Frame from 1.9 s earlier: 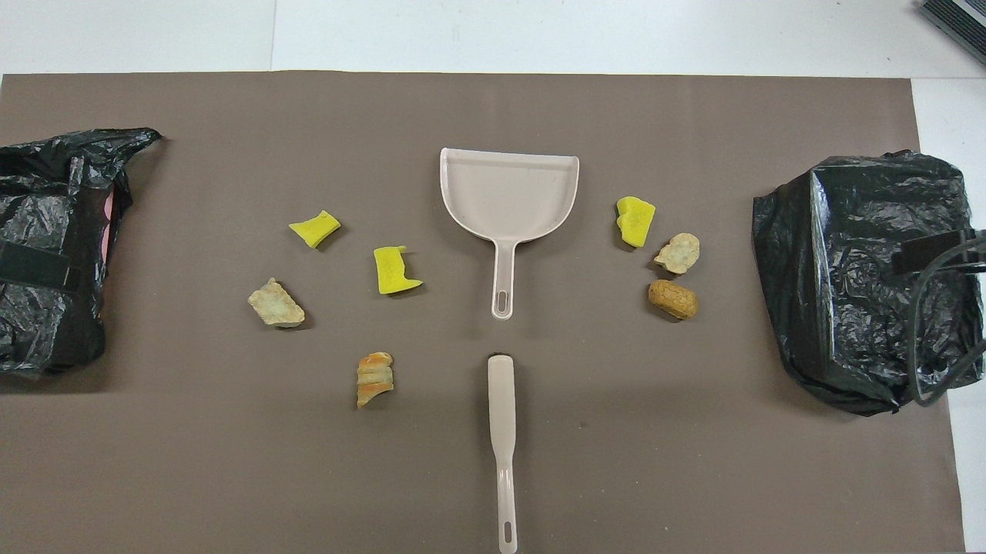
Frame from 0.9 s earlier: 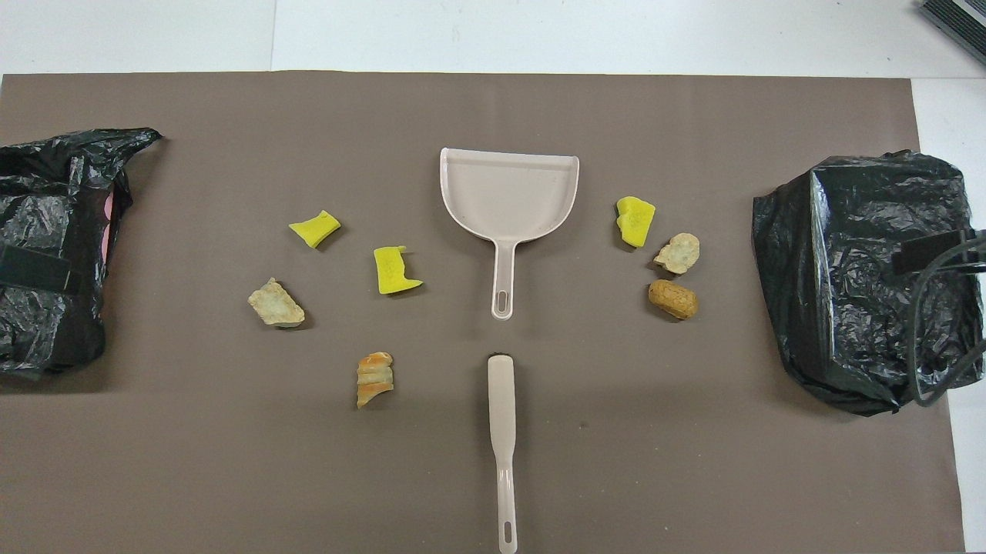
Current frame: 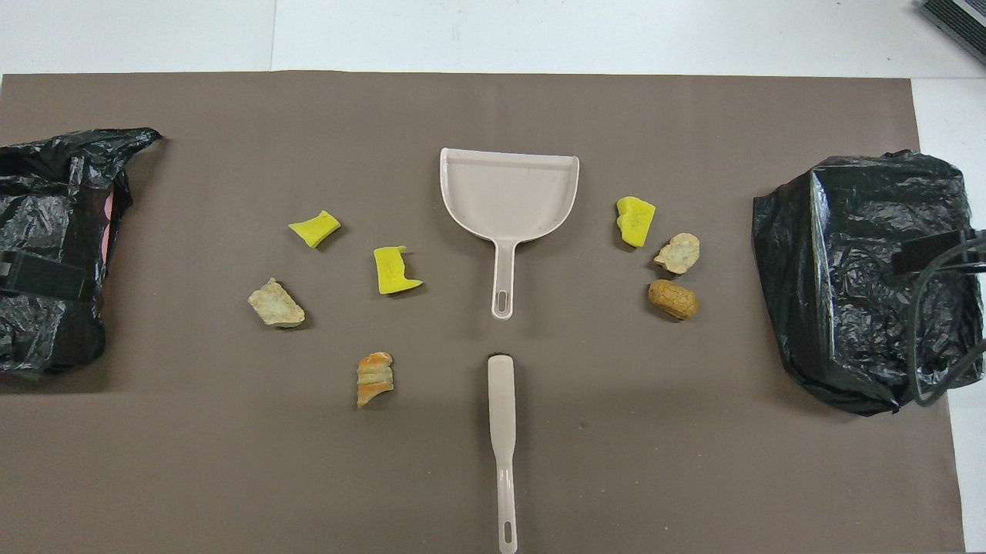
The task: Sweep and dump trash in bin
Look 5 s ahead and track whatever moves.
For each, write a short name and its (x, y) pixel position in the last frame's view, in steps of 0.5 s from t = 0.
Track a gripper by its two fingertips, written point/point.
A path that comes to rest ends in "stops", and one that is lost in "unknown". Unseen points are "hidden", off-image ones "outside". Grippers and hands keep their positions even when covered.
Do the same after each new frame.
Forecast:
beige hand brush: (502, 449) (502, 449) (502, 449) (502, 449) (502, 449) (502, 449) (502, 449) (502, 449) (486, 445) (407, 408) (348, 374)
robot's left gripper: (80, 290)/outside (131, 305)/(38, 289) (265, 327)/(177, 316) (396, 373)/(318, 369) (467, 429)/(397, 425) (526, 484)/(464, 480) (532, 485)/(472, 482) (519, 483)/(479, 482) (497, 478)/(480, 479) (421, 440)/(403, 443) (322, 381)/(304, 383)
robot's right gripper: outside/(901, 263) outside/(901, 263) outside/(900, 264) (941, 267)/(854, 269) (766, 246)/(697, 241) (647, 250)/(589, 233) (561, 273)/(506, 254) (538, 277)/(483, 262) (534, 279)/(479, 266) (520, 283)/(487, 276) (514, 280)/(495, 279)

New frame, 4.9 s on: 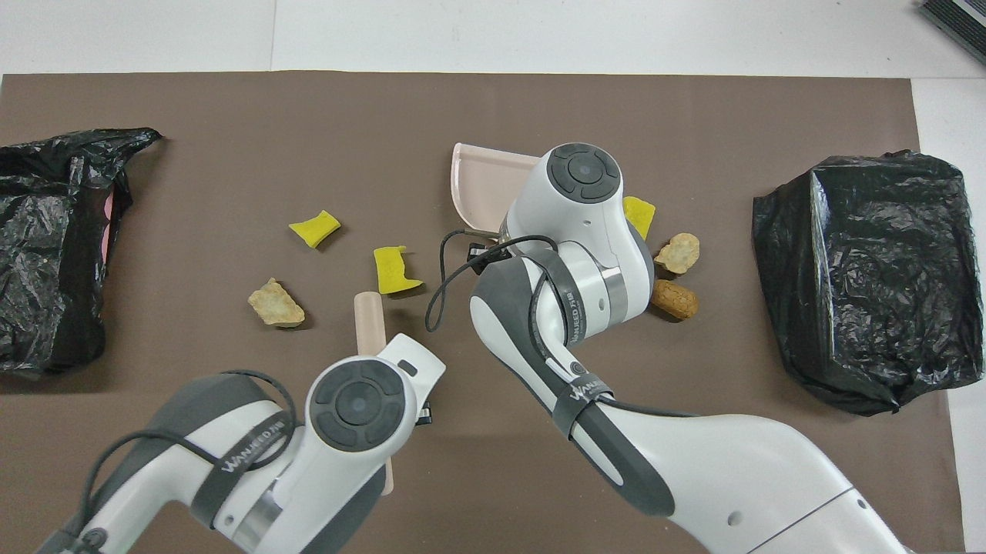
beige dustpan: (515, 208) (496, 208) (527, 251) (519, 291) (496, 305) (492, 309) (492, 309) (500, 311) (497, 325) (490, 336) (487, 337)
beige hand brush: (376, 389) (238, 314) (203, 320) (232, 300) (260, 279) (335, 296) (405, 342) (394, 369) (339, 376) (273, 363) (285, 373)
small yellow sponge piece: (314, 229) (314, 229) (314, 229) (314, 229) (315, 229) (390, 237) (458, 262) (479, 276) (483, 296) (476, 308) (476, 309)
L-shaped yellow sponge piece: (394, 271) (394, 271) (394, 271) (394, 271) (395, 271) (406, 278) (476, 314) (492, 326) (498, 344) (495, 354) (493, 356)
pale bread chunk: (276, 305) (276, 305) (276, 305) (276, 305) (283, 305) hidden hidden hidden hidden hidden (324, 318)
robot's left gripper: (341, 390)/(323, 393) (242, 341)/(223, 345) (220, 347)/(202, 352) (245, 328)/(228, 330) (265, 309)/(249, 307) (336, 326)/(321, 322) (404, 373)/(390, 368) (411, 406)/(395, 401) (363, 408)/(345, 410) (270, 369)/(253, 376) (280, 400)/(263, 405)
robot's right gripper: (514, 281)/(495, 279) (559, 279)/(541, 288) (618, 295)/(608, 313) (605, 320)/(598, 338) (578, 341)/(569, 358) (575, 347)/(566, 364) (576, 348)/(566, 365) (579, 344)/(570, 361) (590, 334)/(586, 354) (582, 339)/(580, 358) (583, 347)/(578, 367)

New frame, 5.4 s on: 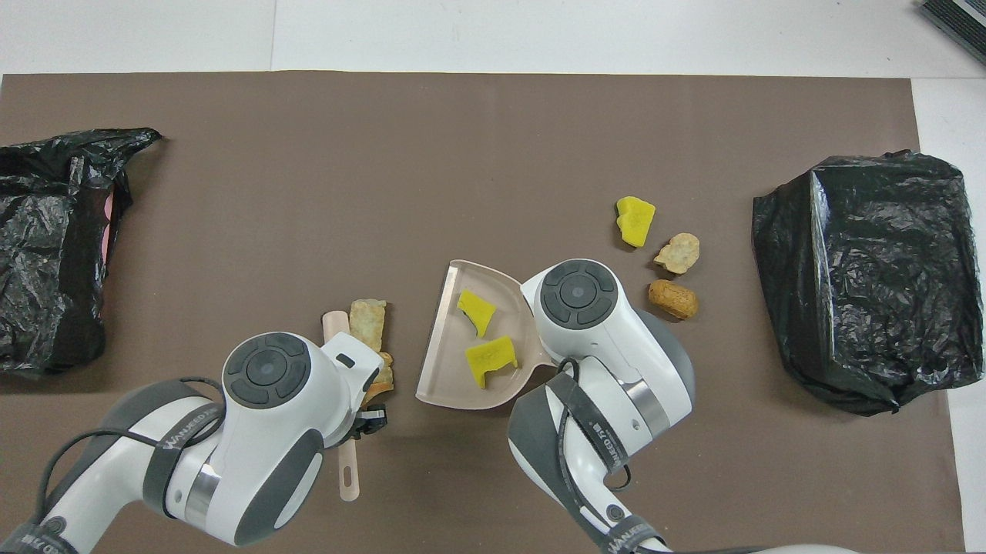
beige dustpan: (485, 340) (485, 340) (487, 339) (487, 339) (487, 339) (487, 339) (487, 339) (487, 339) (488, 337) (503, 320) (571, 271)
beige hand brush: (342, 403) (387, 394) (442, 396) (400, 398) (359, 401) (378, 442) (401, 449) (425, 451) (439, 440) (408, 443) (429, 472)
small yellow sponge piece: (476, 311) (479, 312) (516, 322) (516, 322) (516, 322) (516, 322) (516, 322) (516, 322) (518, 320) (533, 306) (603, 265)
L-shaped yellow sponge piece: (490, 359) (490, 359) (495, 360) (497, 362) (499, 363) (499, 363) (499, 363) (500, 363) (505, 359) (518, 344) (580, 302)
pale bread chunk: (367, 325) (412, 324) (437, 374) (437, 376) (436, 379) (436, 379) (438, 377) (442, 376) (463, 376) (468, 360) (524, 310)
striped croissant piece: (377, 377) (412, 369) (484, 314) (486, 315) (488, 315) (488, 315) (488, 315) (488, 315) (490, 314) (505, 298) (574, 248)
robot's left gripper: (354, 429)/(338, 432) (400, 420)/(384, 423) (452, 425)/(436, 424) (410, 417)/(392, 417) (368, 431)/(350, 433) (391, 472)/(373, 476) (411, 497)/(393, 501) (443, 486)/(426, 488) (457, 467)/(439, 468) (423, 479)/(404, 482) (457, 527)/(440, 528)
robot's right gripper: (580, 353)/(576, 372) (581, 353)/(576, 373) (582, 354)/(577, 373) (582, 354)/(577, 373) (582, 354)/(577, 373) (582, 354)/(577, 373) (582, 354)/(577, 373) (582, 355)/(577, 374) (582, 355)/(577, 374) (596, 343)/(590, 362) (713, 299)/(702, 317)

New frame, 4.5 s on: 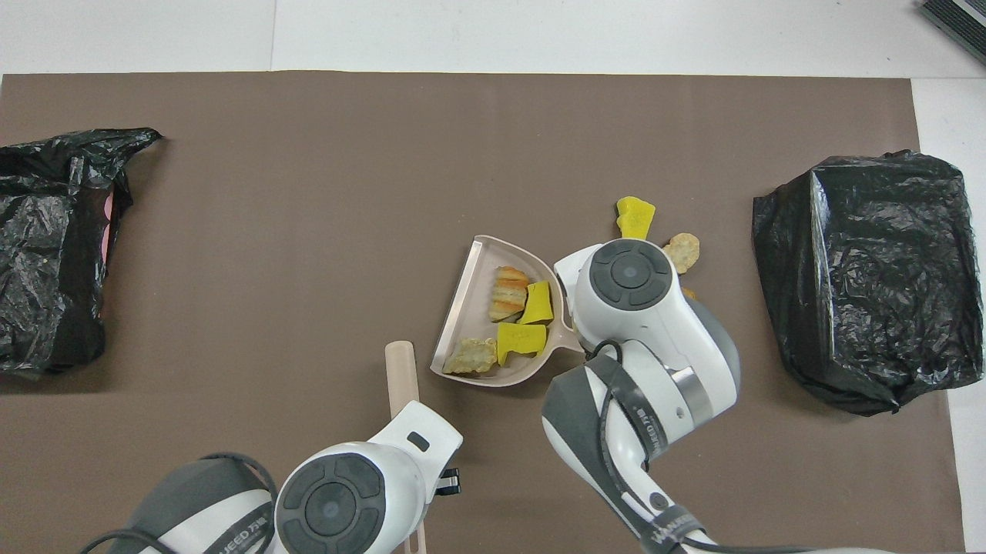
beige dustpan: (505, 315) (581, 269) (791, 221) (926, 240) (971, 268) (982, 281) (968, 275) (958, 261) (955, 251) (957, 249) (912, 244)
beige hand brush: (408, 445) (431, 473) (459, 503) stops
small yellow sponge piece: (536, 303) (613, 264) (822, 230) (962, 246) hidden (973, 276) (922, 297) (899, 305) stops
L-shaped yellow sponge piece: (521, 340) (589, 300) (781, 257) (933, 279) (972, 308) (981, 318) (981, 306) (975, 292) (962, 282) (910, 266) hidden
pale bread chunk: (470, 357) (533, 308) (721, 247) (863, 277) (920, 316) (942, 338) (951, 335) (947, 325) (939, 320) (926, 330) (904, 342)
striped croissant piece: (508, 294) (584, 246) (791, 200) (938, 217) (965, 251) (937, 286) (891, 297) (870, 302) (870, 302) (870, 302) hidden
robot's left gripper: (423, 481)/(405, 484) (460, 529)/(442, 531) (477, 552)/(460, 552) (481, 545)/(464, 546) (482, 540)/(461, 542) (492, 478)/(431, 478) (428, 357)/(360, 353) (336, 308)/(259, 295) (231, 283)/(146, 268) (132, 261)/(40, 250) (126, 258)/(34, 247)
robot's right gripper: (599, 341)/(593, 360) (722, 297)/(709, 315) (903, 296)/(886, 311) outside outside outside outside outside outside outside outside

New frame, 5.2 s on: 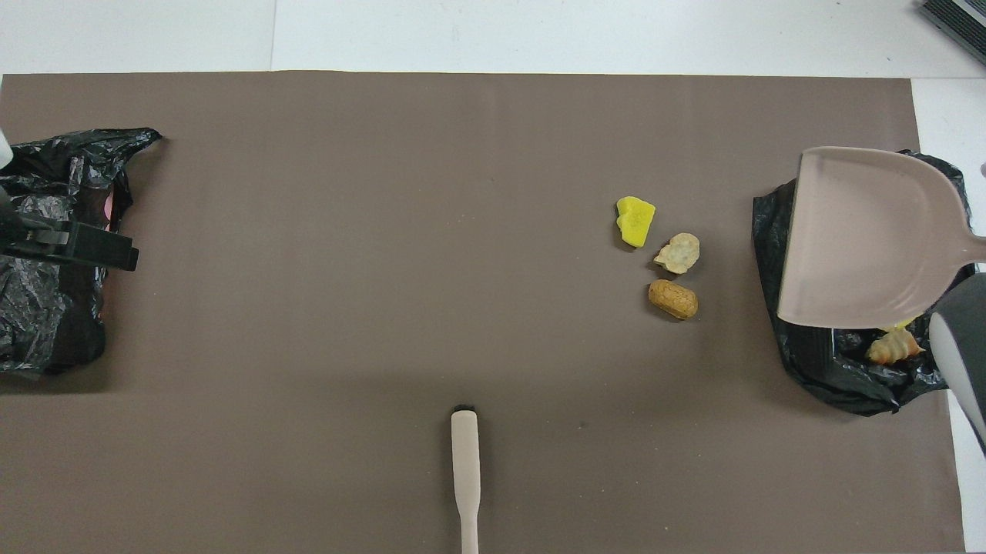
beige dustpan: (881, 240) (800, 225) (613, 208) (504, 210) (476, 203) (463, 202) stops
robot's left gripper: (124, 257)/(31, 247) (113, 280)/(20, 271) (104, 285)/(10, 276) (99, 285)/(3, 276) (95, 285)/outside (107, 286)/(12, 276) (119, 284)/(25, 273) (141, 263)/(49, 250) (234, 231)/(151, 214) (358, 220)/(288, 207) (462, 239)/(401, 232)
robot's right gripper: outside (807, 278)/(788, 296) (591, 299)/(569, 303) (483, 277)/(462, 275) (468, 274)/(449, 272) (467, 279)/(448, 277) (497, 280)/(441, 276) (568, 303)/(496, 305) (575, 449)/(501, 457) (544, 542)/(473, 539) outside

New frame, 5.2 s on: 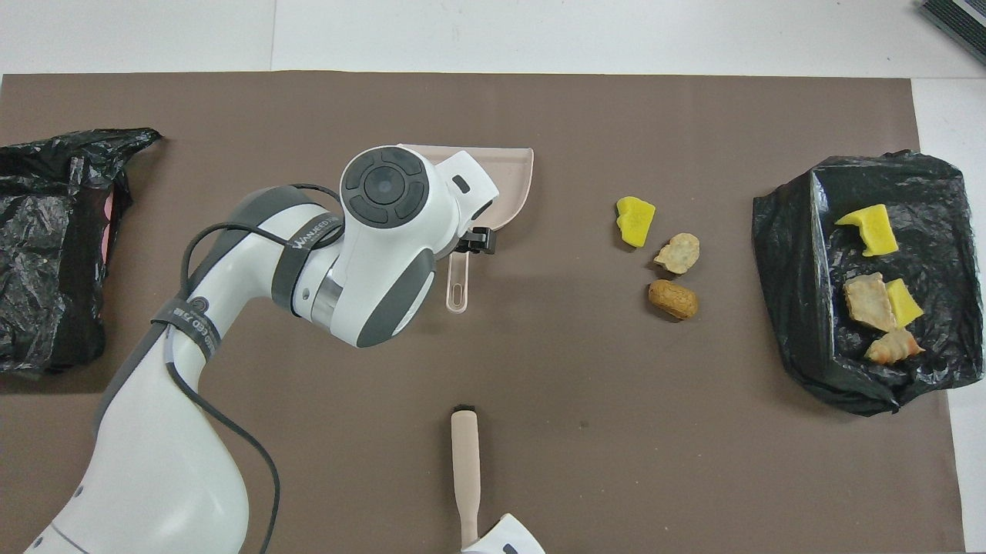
beige dustpan: (462, 205) (462, 205) (461, 202) (451, 201) (442, 218) (442, 240) (442, 260) (444, 275) (447, 285) stops
beige hand brush: (467, 502) (467, 502) (472, 503) (481, 503) (531, 479) (604, 420) (683, 342) (701, 303) (640, 303) (560, 315) (522, 323)
chunky yellow sponge piece: (635, 220) (635, 220) (635, 220) (635, 220) (635, 220) (635, 220) (635, 220) (629, 220) (585, 224) (512, 231) (481, 234)
small pale food piece: (678, 252) (678, 252) (678, 252) (678, 252) (678, 252) (678, 252) (679, 254) (670, 251) (619, 251) (544, 257) (513, 259)
robot's left gripper: (473, 242)/(414, 236) (481, 263)/(430, 257) (459, 260)/(440, 257) (414, 257)/(397, 248) (375, 263)/(364, 247) (369, 272)/(363, 254) (366, 285)/(362, 266) (364, 291)/(360, 273) (373, 305)/(370, 286) stops
robot's right gripper: outside outside outside outside outside (629, 474)/(610, 474) (737, 381)/(718, 383) (738, 347)/(721, 351) (661, 347)/(645, 351) (569, 364)/(553, 367) (544, 393)/(530, 397)

